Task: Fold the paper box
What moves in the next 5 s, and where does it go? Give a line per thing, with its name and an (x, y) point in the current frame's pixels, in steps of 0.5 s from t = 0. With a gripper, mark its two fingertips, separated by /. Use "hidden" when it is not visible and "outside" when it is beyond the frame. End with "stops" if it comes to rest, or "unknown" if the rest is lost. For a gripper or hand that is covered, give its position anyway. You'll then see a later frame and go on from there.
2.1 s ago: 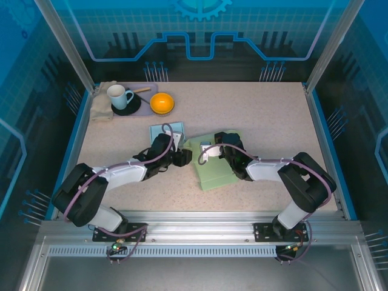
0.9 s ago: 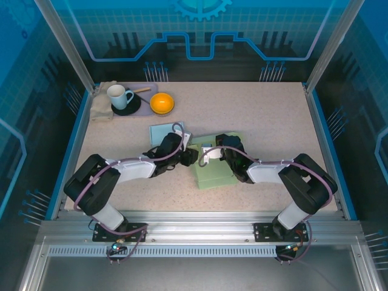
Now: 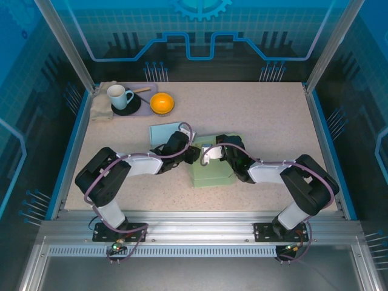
green paper box: (213, 160) (218, 168) (218, 169) (218, 169) (217, 166) (216, 164) (214, 161) (210, 160) (204, 157) (200, 154) (201, 160)
robot's left gripper: (190, 148)/(197, 150) (188, 144)/(198, 147) (177, 155)/(185, 156) (181, 159)/(189, 160) (189, 154)/(196, 155) (190, 156)/(197, 158) (189, 152)/(197, 154) (189, 146)/(193, 147) (185, 144)/(186, 144) (178, 142)/(180, 142) (185, 145)/(186, 145)
robot's right gripper: (218, 137)/(218, 137) (220, 140)/(220, 140) (220, 140)/(220, 140) (220, 141)/(220, 141) (219, 138)/(219, 138) (219, 138)/(219, 138) (219, 138)/(219, 138) (219, 138)/(219, 138) (215, 137)/(215, 137) (220, 139)/(221, 133) (216, 127)/(221, 123)

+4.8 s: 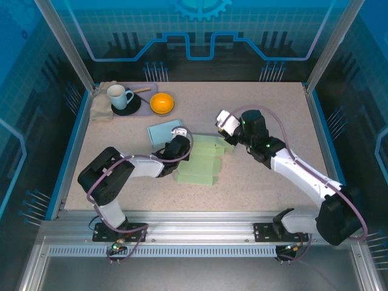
robot's left gripper: (181, 144)/(182, 144) (187, 145)/(189, 146) (185, 151)/(190, 153) (180, 148)/(186, 150) (183, 147)/(186, 148) (184, 145)/(185, 146) (184, 147)/(185, 147) (183, 148)/(184, 148) (184, 147)/(185, 147) (186, 145)/(187, 146) (187, 145)/(188, 145)
robot's right gripper: (221, 127)/(225, 121) (213, 141)/(217, 138) (213, 141)/(217, 138) (212, 141)/(216, 138) (212, 141)/(216, 138) (211, 141)/(216, 138) (217, 137)/(225, 134) (215, 137)/(223, 137) (213, 140)/(220, 142) (214, 138)/(218, 140) (222, 146)/(228, 146)

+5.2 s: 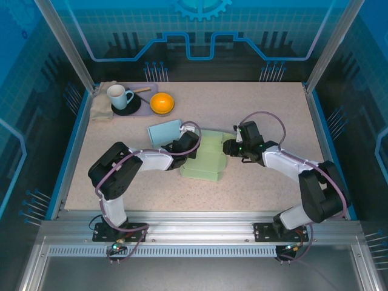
robot's right gripper: (226, 147)/(232, 148) (228, 146)/(234, 148) (219, 143)/(224, 144) (213, 143)/(218, 143) (214, 146)/(219, 146) (228, 134)/(236, 128) (252, 136)/(258, 129) (238, 142)/(244, 136) (230, 144)/(235, 138) (227, 150)/(232, 143) (227, 157)/(231, 150)

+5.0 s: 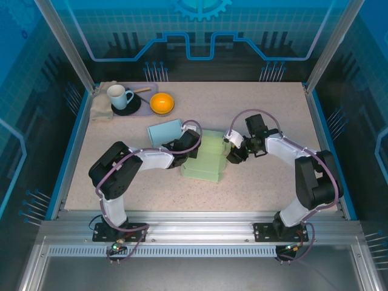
robot's right gripper: (227, 157)/(231, 150) (230, 145)/(233, 141) (235, 142)/(239, 134) (241, 150)/(244, 141) (233, 149)/(236, 141) (227, 144)/(231, 136) (222, 142)/(226, 135) (218, 138)/(223, 132) (219, 139)/(224, 134) (219, 137)/(225, 133) (218, 138)/(223, 136)

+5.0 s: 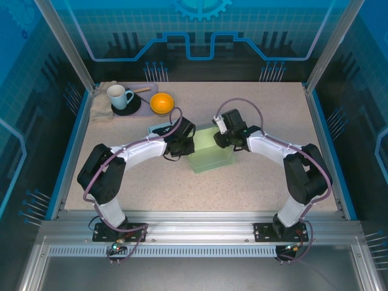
green paper box: (210, 149) (212, 147) (208, 149) (207, 153) (206, 158) (206, 162) (205, 161) (204, 160) (204, 162) (204, 165) (204, 166)
robot's left gripper: (188, 150)/(189, 150) (189, 148)/(189, 148) (186, 147)/(187, 146) (186, 142)/(187, 142) (202, 144)/(203, 145) (200, 153)/(200, 155) (202, 146)/(201, 155) (204, 139)/(204, 151) (212, 118)/(219, 132) (174, 127)/(193, 135) (188, 144)/(195, 146)
robot's right gripper: (218, 138)/(223, 136) (223, 135)/(226, 133) (216, 139)/(224, 135) (221, 129)/(233, 124) (255, 139)/(268, 138) (251, 152)/(263, 152) (253, 154)/(265, 154) (253, 155)/(265, 155) (253, 153)/(265, 153) (247, 149)/(260, 147) (233, 146)/(244, 141)

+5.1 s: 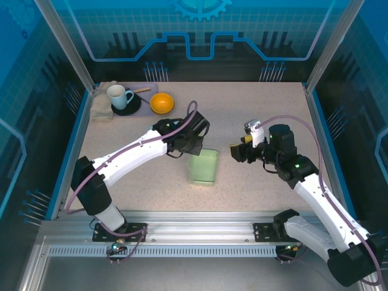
green paper box: (204, 166) (206, 154) (210, 149) (212, 149) (212, 149) (210, 149) (210, 147) (210, 144) (212, 145) (216, 147) (218, 142)
robot's left gripper: (192, 145)/(194, 146) (203, 139)/(203, 139) (217, 129)/(218, 136) (189, 115)/(200, 121) (172, 138)/(184, 140) (173, 134)/(184, 132) (171, 133)/(185, 125) (181, 136)/(193, 125) (191, 137)/(203, 126) (197, 138)/(210, 127) (191, 131)/(204, 120)
robot's right gripper: (231, 146)/(241, 139) (227, 141)/(236, 133) (238, 148)/(249, 144) (242, 147)/(253, 145) (229, 143)/(238, 139) (226, 138)/(228, 136) (226, 135)/(226, 135) (228, 133)/(228, 133) (230, 132)/(230, 132) (231, 134)/(231, 134) (237, 131)/(237, 131)

